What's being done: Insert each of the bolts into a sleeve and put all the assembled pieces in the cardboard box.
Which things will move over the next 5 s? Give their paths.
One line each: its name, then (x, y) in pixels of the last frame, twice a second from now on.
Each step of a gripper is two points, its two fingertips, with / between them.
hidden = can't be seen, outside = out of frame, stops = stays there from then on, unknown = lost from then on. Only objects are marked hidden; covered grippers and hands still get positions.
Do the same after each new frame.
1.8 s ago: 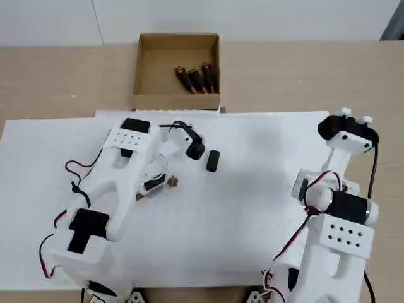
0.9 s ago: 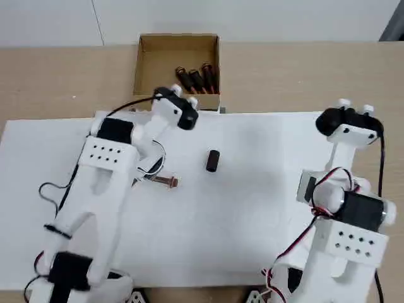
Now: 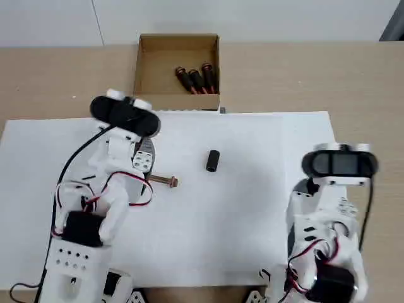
copper bolt: hidden (145, 150) (167, 162) (176, 168) (177, 169) (182, 175) (187, 181) (192, 187) (198, 188) (221, 177) hidden
black sleeve: (313, 186) hidden hidden (203, 187) (190, 193) (193, 189) (195, 186) (193, 187) (197, 187) (220, 177) hidden
left gripper: (139, 133)/(148, 135) (134, 140)/(144, 136) (153, 153)/(163, 149) (161, 160)/(172, 156) (162, 160)/(174, 157) (169, 166)/(181, 163) (175, 173)/(187, 170) (175, 180)/(187, 182) (166, 177)/(185, 188) (122, 163)/(131, 163) (119, 165)/(127, 163)
right gripper: (305, 184)/(320, 186) (256, 175)/(269, 172) (212, 188)/(224, 181) (198, 193)/(210, 184) (186, 199)/(196, 189) (188, 194)/(198, 183) (190, 192)/(200, 179) (188, 193)/(199, 180) (192, 192)/(203, 179) (214, 181)/(226, 173) (222, 164)/(236, 159)

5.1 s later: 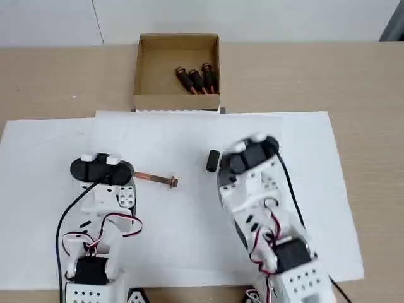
copper bolt: hidden (210, 97) hidden hidden hidden hidden (173, 80) stops
black sleeve: hidden (210, 97) hidden hidden hidden hidden (177, 89) stops
right gripper: (223, 160)/(237, 155) (203, 102)/(217, 99) (185, 68)/(196, 62) (174, 78)/(184, 72) (169, 83)/(183, 75) (174, 80)/(190, 71) (182, 78)/(197, 70) (192, 98)/(208, 96) (202, 136)/(220, 138) (202, 152)/(221, 153) (204, 156)/(219, 156)

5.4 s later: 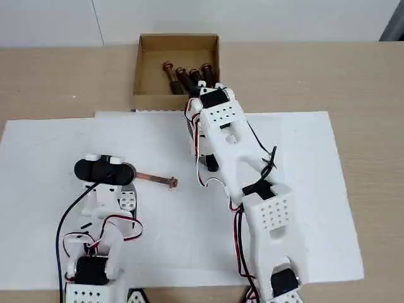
copper bolt: (157, 179) (154, 179) (153, 179) (153, 179) (153, 179) (153, 179) (153, 179) (153, 179) (153, 179) (154, 177) (159, 158)
black sleeve: (212, 161) (208, 134) (228, 149) (253, 175) (273, 195) (273, 185) (273, 184) (273, 184) (273, 184) (273, 184) (274, 179)
left gripper: (122, 168)/(130, 166) (122, 168)/(130, 166) (117, 164)/(125, 163) (111, 158)/(119, 158) (110, 155)/(117, 157) (131, 160)/(137, 166) (143, 164)/(145, 179) (152, 170)/(153, 189) (157, 174)/(158, 188) (159, 174)/(159, 183) (165, 154)/(165, 163)
right gripper: (206, 160)/(218, 158) (202, 132)/(215, 133) (221, 149)/(234, 150) (245, 176)/(260, 178) (264, 197)/(280, 198) (264, 188)/(280, 190) (264, 186)/(280, 188) (264, 186)/(280, 188) (264, 186)/(280, 188) (264, 186)/(280, 188) (266, 182)/(282, 184)

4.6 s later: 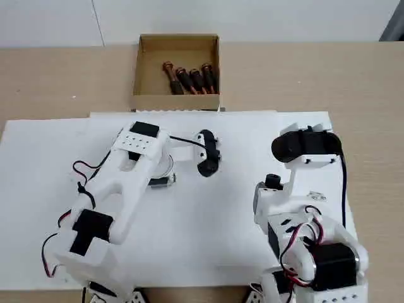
copper bolt: (154, 177) (160, 153) hidden hidden hidden hidden (171, 176) (174, 172) (178, 177) (182, 183) (185, 188)
black sleeve: (273, 184) (275, 178) hidden hidden hidden hidden (188, 193) (188, 193) (190, 192) hidden hidden
left gripper: (159, 174)/(159, 182) (166, 150)/(167, 158) (158, 148)/(163, 153) (151, 146)/(160, 148) (153, 153)/(163, 153) (155, 160)/(167, 158) (158, 165)/(170, 161) (160, 161)/(173, 157) (166, 166)/(179, 162) (166, 170)/(183, 169) (164, 172)/(187, 174)
right gripper: (264, 186)/(280, 188) (266, 181)/(282, 183) (263, 183)/(278, 183) (259, 186)/(273, 182) (232, 190)/(245, 185) (205, 195)/(217, 187) (183, 199)/(194, 189) stops

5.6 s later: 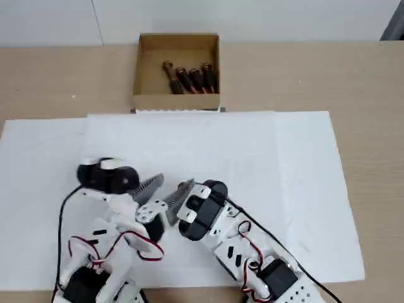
copper bolt: (173, 80) (173, 80) (173, 80) (173, 80) (173, 80) (173, 80) hidden hidden hidden (179, 87) (179, 87)
copper bolt: (190, 195) (203, 189) (217, 183) (220, 148) (214, 101) hidden hidden (146, 84) stops
black sleeve: hidden hidden hidden (220, 149) (214, 102) hidden hidden (146, 94) (144, 94) stops
left gripper: (162, 175)/(193, 181) (146, 174)/(168, 177) (131, 172)/(143, 173) (122, 170)/(129, 170) (122, 170)/(129, 170) (122, 170)/(129, 170) (122, 170)/(129, 170) (122, 170)/(129, 170) (120, 170)/(127, 170) stops
right gripper: (185, 200)/(196, 189) (197, 194)/(209, 185) (209, 187)/(223, 180) (212, 153)/(227, 148) (198, 98)/(211, 94) (177, 73)/(187, 68) (171, 86)/(186, 78) (170, 78)/(186, 70) (181, 65)/(197, 58) (193, 53)/(207, 46) (245, 69)/(263, 67)

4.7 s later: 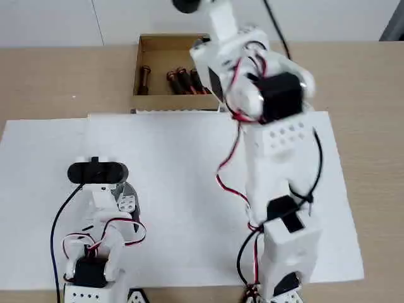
right gripper: (197, 48)/(211, 41) (276, 84)/(297, 85) (302, 127)/(321, 131) (286, 169)/(299, 172) (273, 186)/(282, 188) (269, 193)/(278, 194) stops

